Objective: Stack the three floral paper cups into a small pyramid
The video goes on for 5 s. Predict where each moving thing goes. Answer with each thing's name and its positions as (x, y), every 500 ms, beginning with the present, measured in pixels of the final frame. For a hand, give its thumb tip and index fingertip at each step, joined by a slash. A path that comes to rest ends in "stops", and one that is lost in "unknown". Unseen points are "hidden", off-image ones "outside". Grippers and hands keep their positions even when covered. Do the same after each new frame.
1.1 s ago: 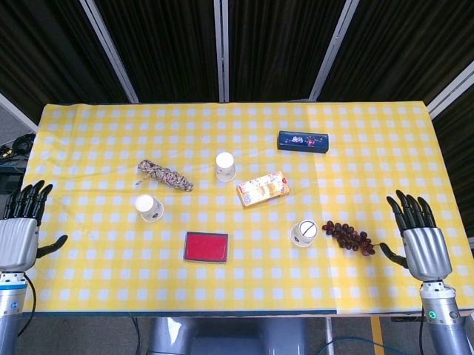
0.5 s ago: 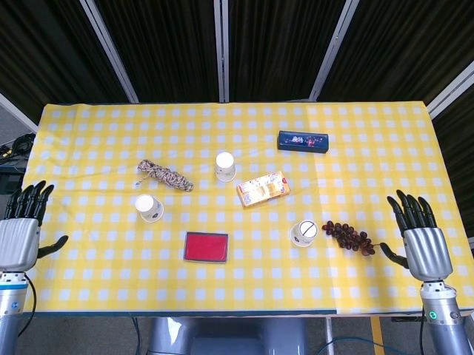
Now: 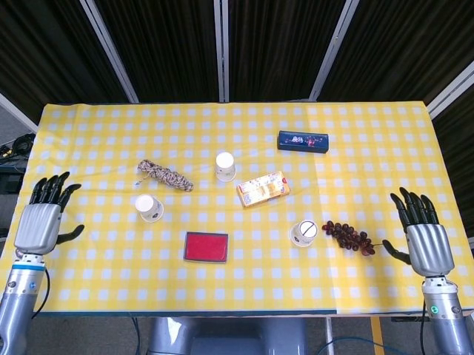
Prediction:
white floral paper cup: (150, 208) (150, 208) (150, 208) (154, 207) (170, 199) (189, 182) (197, 169) (205, 167) stops
left robot hand: (83, 226)/(80, 186) (122, 217)/(129, 186) (141, 220)/(149, 190) (148, 214)/(155, 193) (164, 206)/(172, 185) (183, 188)/(192, 168) (192, 175)/(200, 155) (201, 172)/(210, 153) (208, 175)/(216, 153) (201, 173)/(213, 138) (151, 185)/(154, 139)
right robot hand: (384, 241)/(391, 194) (389, 236)/(400, 189) (393, 235)/(404, 188) (395, 235)/(408, 188) (398, 234)/(412, 186) (403, 231)/(419, 184) (407, 229)/(424, 182) (407, 230)/(424, 183) (406, 230)/(424, 183) (407, 231)/(424, 183) (401, 230)/(417, 183)

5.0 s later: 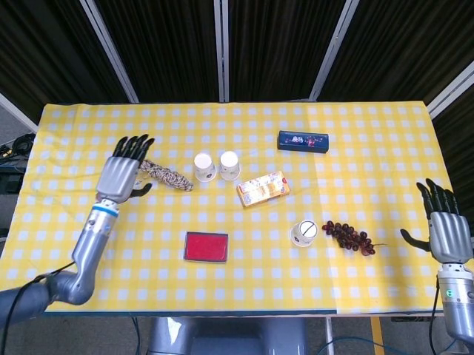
floral paper cup with black line: (304, 233) (304, 233) (304, 233) (304, 233) (304, 233) (299, 228) (272, 204) (232, 171) (221, 157) (216, 158) (214, 156)
left robot hand: (151, 185)/(154, 139) (91, 221)/(84, 169) (86, 224)/(76, 170) (85, 225)/(75, 170) (86, 225)/(75, 170) (84, 224)/(72, 169) (81, 221)/(67, 166) (80, 220)/(66, 164) (82, 219)/(68, 164) (82, 219)/(69, 164) (85, 220)/(72, 165)
right robot hand: (401, 230)/(417, 183) (361, 227)/(362, 188) (316, 238)/(309, 204) (303, 242)/(297, 212) (306, 241)/(301, 216) (302, 234)/(297, 214) (277, 213)/(272, 191) (238, 180)/(230, 158) (224, 164)/(218, 143) (219, 164)/(212, 143) (220, 162)/(212, 139)

